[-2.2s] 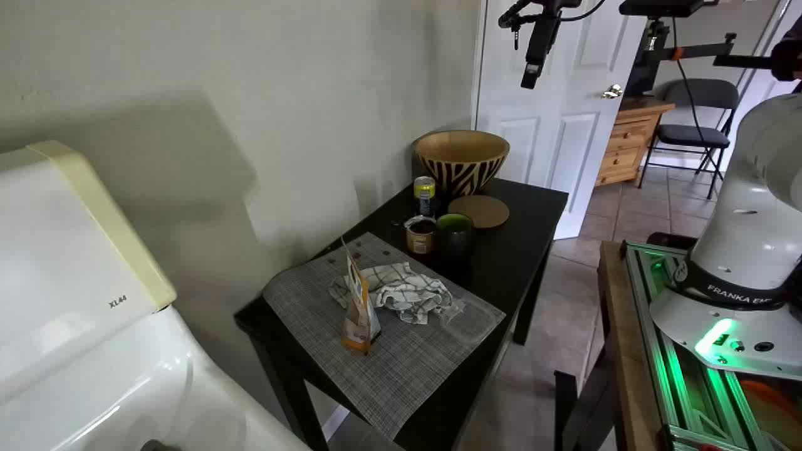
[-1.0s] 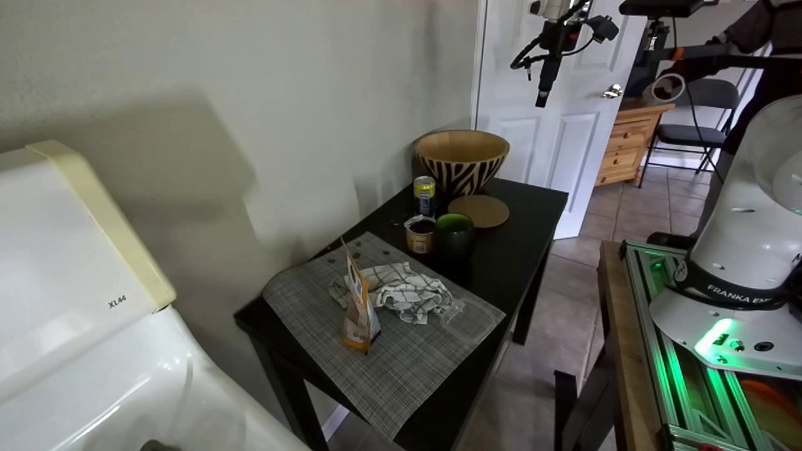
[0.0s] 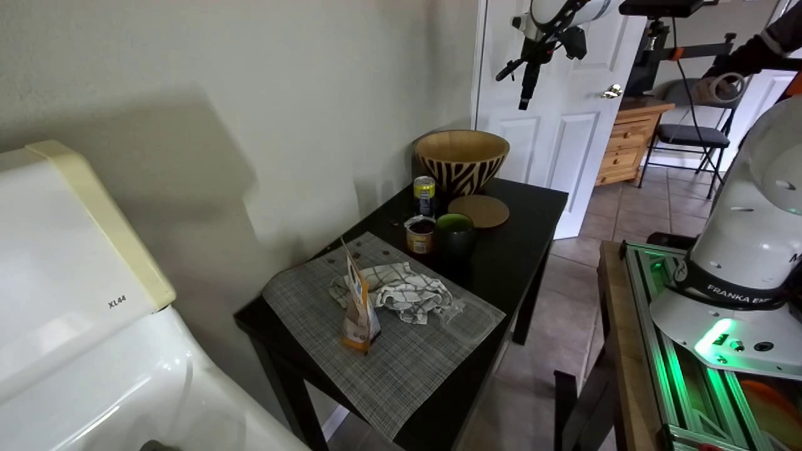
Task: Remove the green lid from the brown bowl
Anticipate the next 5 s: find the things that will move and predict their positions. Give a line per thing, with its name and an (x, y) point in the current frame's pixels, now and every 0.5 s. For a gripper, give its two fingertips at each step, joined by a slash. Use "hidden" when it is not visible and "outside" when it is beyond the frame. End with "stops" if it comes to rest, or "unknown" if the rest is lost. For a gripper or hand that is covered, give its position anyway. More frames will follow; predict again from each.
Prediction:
gripper: (525, 94)/(523, 109) (496, 111)/(495, 124) (488, 114)/(487, 125) (475, 132)/(475, 144) (461, 150)/(458, 164) (458, 162)/(454, 175) (460, 166)/(455, 180) (456, 166)/(451, 181) (449, 167)/(444, 180) (448, 171)/(443, 184) (451, 173)/(447, 187)

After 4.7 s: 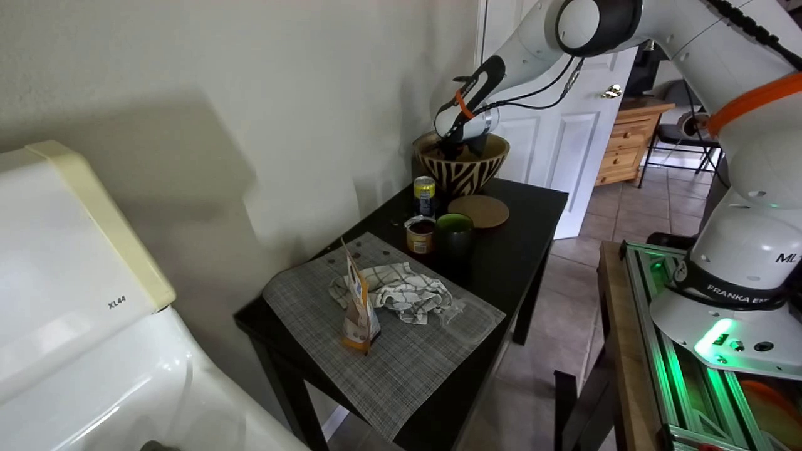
gripper: (449, 173)/(444, 186) (452, 173)/(449, 184) (453, 175)/(452, 182) (452, 175)/(451, 178) (449, 159)/(449, 162) (447, 137)/(447, 138) (450, 120)/(450, 120) (466, 144)/(465, 150) (476, 140)/(475, 153) (465, 146)/(472, 155) (454, 144)/(460, 156)

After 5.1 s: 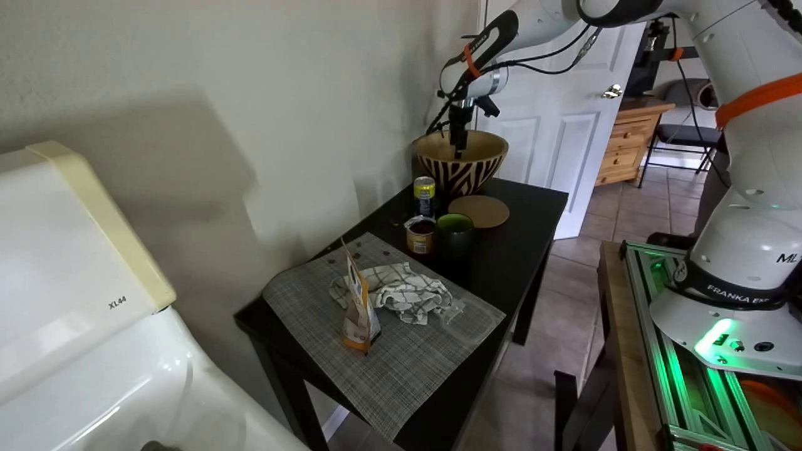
green lid: hidden hidden hidden hidden hidden hidden (441, 142) (438, 126) (433, 99) (424, 110) (411, 145)
gripper: (453, 145)/(459, 157) (457, 160)/(459, 173) (456, 167)/(459, 181) (458, 170)/(463, 185) (458, 175)/(462, 185) (458, 172)/(459, 174) (456, 160)/(456, 162) (466, 135)/(467, 137) (464, 107)/(466, 108) (431, 132)/(433, 133) (431, 161)/(434, 161)

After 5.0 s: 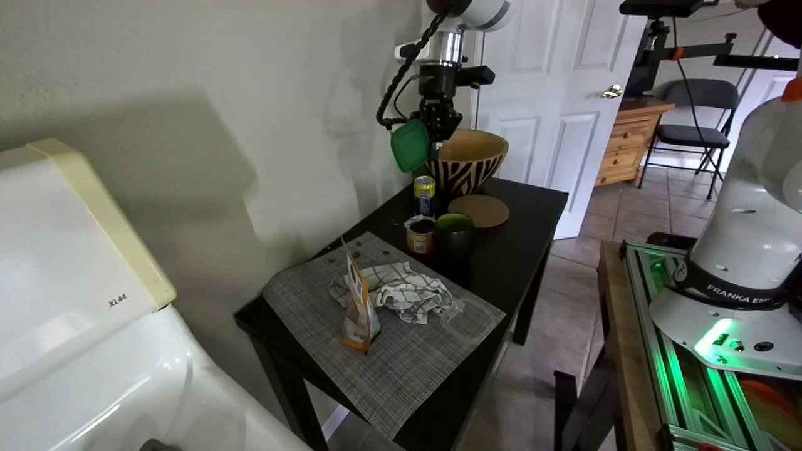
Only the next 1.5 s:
green lid: (411, 145) (397, 178) (399, 228) (400, 270)
gripper: (431, 161)/(434, 161) (417, 187)/(421, 187) (421, 234)/(425, 233) (417, 231)/(431, 230)

